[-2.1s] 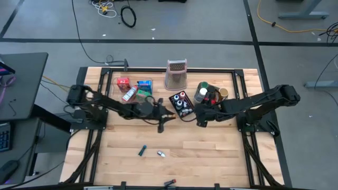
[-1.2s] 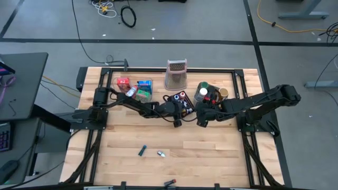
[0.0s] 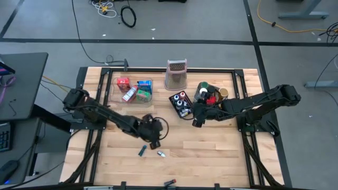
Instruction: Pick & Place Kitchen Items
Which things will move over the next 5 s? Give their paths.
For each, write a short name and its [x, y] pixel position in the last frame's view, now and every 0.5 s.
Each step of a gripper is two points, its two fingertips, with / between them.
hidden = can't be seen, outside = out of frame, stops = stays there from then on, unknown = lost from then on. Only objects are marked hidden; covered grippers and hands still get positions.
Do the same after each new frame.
small teal bottle with blue cap: [143, 150] hidden hidden hidden hidden hidden hidden [186, 111] stops
robot's left gripper: [160, 128]/[162, 134] [141, 144]/[145, 149] [138, 148]/[142, 153] [140, 146]/[142, 148] [164, 129]/[165, 131] [185, 113]/[185, 115] [183, 110]/[184, 112] [182, 107]/[183, 112] [175, 108]/[176, 113] [157, 108]/[159, 115] [154, 111]/[156, 118]
robot's right gripper: [190, 109]/[192, 104] [188, 109]/[190, 104] [186, 108]/[187, 103] [185, 112]/[185, 106] [189, 120]/[189, 114] [198, 125]/[199, 120] [197, 126]/[199, 121] [191, 126]/[192, 121] [184, 125]/[184, 120] [174, 126]/[173, 121] [165, 144]/[164, 137]

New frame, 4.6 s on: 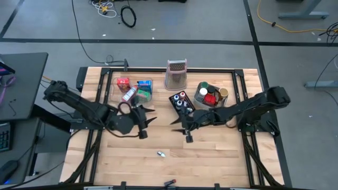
small white bottle: [161, 154] [161, 154] [161, 154] [162, 153] [162, 153] hidden hidden [183, 115] stops
robot's right gripper: [172, 130]/[171, 124] [163, 146]/[163, 138] [160, 155]/[159, 147] [163, 153]/[162, 146] [163, 151]/[162, 148] [174, 129]/[174, 126] [189, 109]/[190, 106] [185, 103]/[188, 99] [182, 120]/[183, 114] [179, 161]/[177, 155] [182, 178]/[178, 172]

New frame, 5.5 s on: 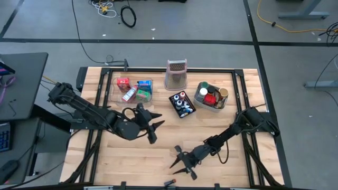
small dark bottle with red cap: [170, 183] [170, 183] [170, 183] [169, 182] [169, 181] [175, 150] [194, 116] [191, 108] [187, 107] stops
robot's right gripper: [174, 174]/[171, 169] [177, 181]/[174, 175] [176, 183]/[174, 177] [173, 184]/[170, 178] [172, 183]/[171, 180] [177, 154]/[177, 150] [191, 116]/[193, 113] [185, 107]/[186, 103] [184, 101]/[186, 98] [183, 104]/[185, 100] [182, 105]/[184, 99]

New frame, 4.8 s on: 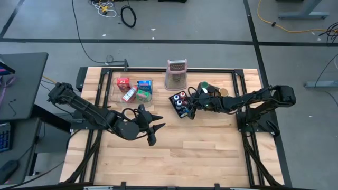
robot's left gripper: [163, 117]/[165, 123] [157, 112]/[159, 118] [144, 114]/[146, 121] [146, 116]/[145, 122] [131, 106]/[130, 112] stops
robot's right gripper: [182, 104]/[185, 98] [193, 113]/[193, 106] [211, 117]/[210, 111] [220, 118]/[219, 111] [221, 118]/[220, 111] [218, 125]/[216, 119] [215, 127]/[213, 122] [215, 127]/[213, 122] [213, 130]/[212, 125] stops

